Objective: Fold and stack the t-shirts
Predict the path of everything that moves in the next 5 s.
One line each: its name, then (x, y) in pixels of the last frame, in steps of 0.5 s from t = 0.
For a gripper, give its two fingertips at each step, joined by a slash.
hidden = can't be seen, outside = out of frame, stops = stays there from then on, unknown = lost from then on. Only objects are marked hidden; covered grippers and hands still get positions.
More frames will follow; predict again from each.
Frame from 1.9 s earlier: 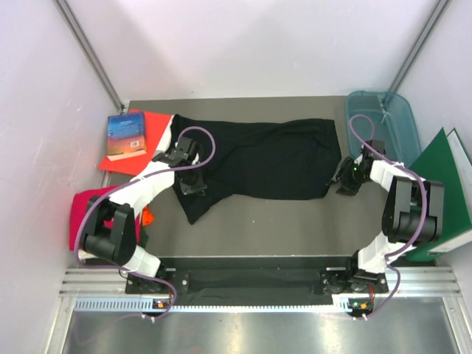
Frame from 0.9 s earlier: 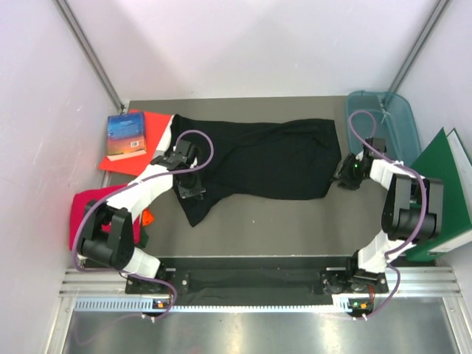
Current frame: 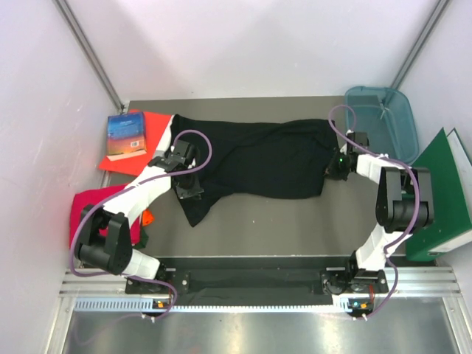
black t-shirt: (251, 160) (250, 158) (249, 155) (249, 153) (251, 149) (251, 148) (251, 148) (251, 148) (251, 148) (252, 147) (259, 152)
robot's left gripper: (199, 198)/(199, 198) (196, 195)/(196, 195) (187, 165)/(187, 165) (193, 143)/(193, 143) (194, 125)/(194, 125) (196, 121)/(196, 121) (187, 115)/(209, 114) (179, 124)/(204, 119) (180, 184)/(201, 171) (195, 173)/(198, 171) (197, 152)/(197, 152)
robot's right gripper: (323, 176)/(323, 176) (332, 182)/(332, 182) (337, 185)/(337, 185) (331, 160)/(331, 160) (328, 152)/(329, 153) (332, 148)/(335, 149) (323, 143)/(345, 151) (307, 127)/(331, 129) (304, 132)/(326, 132) (307, 135)/(328, 135) (319, 151)/(319, 151)

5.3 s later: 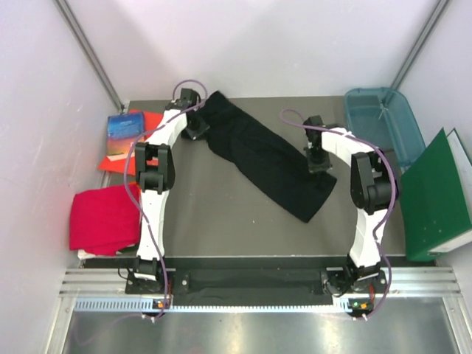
black t-shirt: (265, 157) (264, 165) (263, 170) (263, 170) (260, 171) (254, 171) stops
robot's left gripper: (207, 138)/(207, 138) (223, 133)/(235, 123) (219, 189)/(234, 176) (242, 228)/(252, 220) (239, 230)/(239, 230) (210, 228)/(233, 218) (242, 214)/(261, 208) (262, 215)/(275, 214) (258, 224)/(270, 223) (269, 231)/(269, 231) (274, 227)/(274, 227)
robot's right gripper: (317, 178)/(317, 178) (285, 209)/(306, 204) (282, 174)/(306, 171) (301, 155)/(324, 158) (300, 170)/(322, 173) (292, 185)/(314, 186) (285, 187)/(307, 187) stops

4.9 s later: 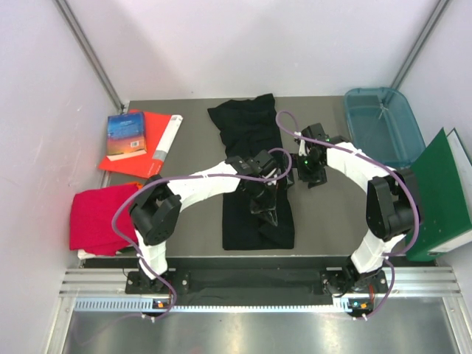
black t-shirt: (254, 171) (254, 171) (254, 171) (254, 171) (254, 171) (253, 162) (252, 150) (252, 142) stops
robot's left gripper: (276, 224)/(276, 224) (244, 234)/(270, 232) (204, 243)/(226, 232) (218, 248)/(232, 238) (231, 241)/(233, 239) (231, 223)/(231, 223) (242, 183)/(242, 183) (240, 155)/(240, 155) (218, 159)/(237, 146) (215, 194)/(232, 182) (234, 185)/(234, 185)
robot's right gripper: (286, 187)/(308, 187) (288, 189)/(310, 188) (297, 220)/(315, 227) (294, 239)/(307, 246) (289, 244)/(291, 245) (292, 230)/(292, 230) (287, 184)/(287, 184) (274, 146)/(274, 146) (272, 141)/(293, 142) (280, 174)/(298, 178) (272, 175)/(280, 179)

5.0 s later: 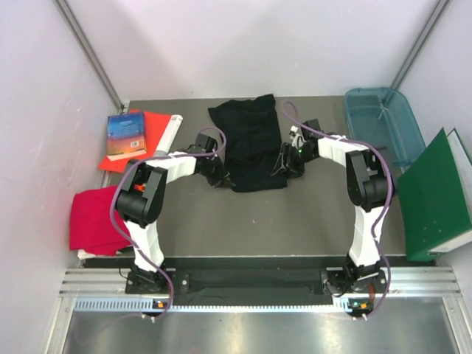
robot's left gripper: (234, 185)/(234, 185) (235, 182)/(235, 182) (235, 182)/(235, 182) (232, 168)/(233, 168) (230, 167)/(230, 167) (231, 133)/(231, 133) (222, 122)/(233, 108) (209, 123)/(222, 108) (170, 135)/(189, 122) (130, 186)/(156, 175) (137, 203)/(164, 199)
robot's right gripper: (272, 175)/(280, 179) (275, 185)/(287, 191) (278, 192)/(279, 193) (285, 172)/(286, 172) (289, 176)/(289, 176) (279, 137)/(280, 137) (267, 112)/(279, 115) (272, 117)/(290, 123) (239, 149)/(257, 148) (234, 173)/(253, 171) (238, 175)/(256, 173)

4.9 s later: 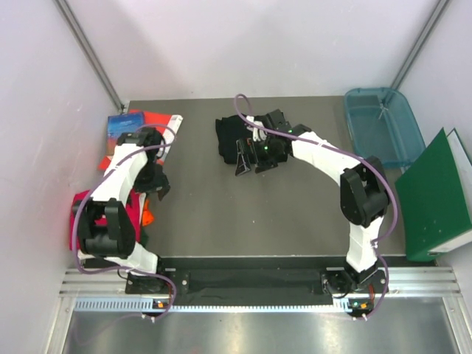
black t-shirt: (252, 139) (252, 139) (252, 139) (252, 139) (252, 139) (252, 139) (252, 139) (252, 139) (252, 139) (264, 150) (283, 163)
stack of folded shirts with a red one: (108, 220) (108, 220) (108, 220) (107, 220) (116, 217) (161, 198) (181, 192) (186, 191) stops
red folder: (142, 144) (142, 144) (142, 144) (142, 144) (142, 144) (148, 138) stops
robot's left gripper: (132, 206)/(159, 200) (136, 207)/(161, 206) (125, 214)/(148, 215) (124, 221)/(137, 223) (135, 222)/(140, 223) (186, 200)/(192, 200) (201, 196)/(206, 196) (206, 195)/(225, 193) (219, 176)/(243, 169) (227, 164)/(250, 157) (242, 170)/(262, 161)
robot's right gripper: (236, 175)/(255, 172) (246, 176)/(264, 174) (253, 171)/(271, 171) (261, 168)/(279, 170) (262, 166)/(280, 169) (263, 167)/(281, 169) (277, 164)/(296, 168) (277, 153)/(296, 158) (271, 147)/(277, 150) (291, 169)/(291, 169) (308, 176)/(308, 176)

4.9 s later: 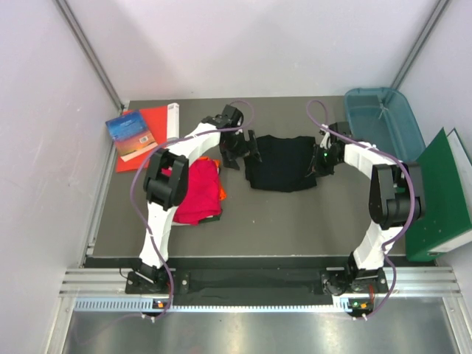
black t-shirt: (282, 163) (286, 165) (275, 164) (251, 164) (217, 175) (190, 186) (184, 185) (182, 187) stops
robot's left gripper: (240, 169)/(261, 160) (263, 168)/(274, 163) (264, 168)/(266, 167) (243, 152)/(245, 151) (197, 165)/(200, 164) (173, 194)/(175, 192) (164, 175)/(166, 173) (145, 199)/(170, 188) (168, 148)/(171, 146) (234, 185)/(234, 185) (219, 197)/(219, 197)
robot's right gripper: (308, 176)/(308, 176) (306, 177)/(306, 177) (298, 174)/(314, 179) (297, 168)/(316, 172) (296, 168)/(316, 173) (295, 169)/(313, 174) (293, 171)/(312, 176) (292, 174)/(311, 179) stops

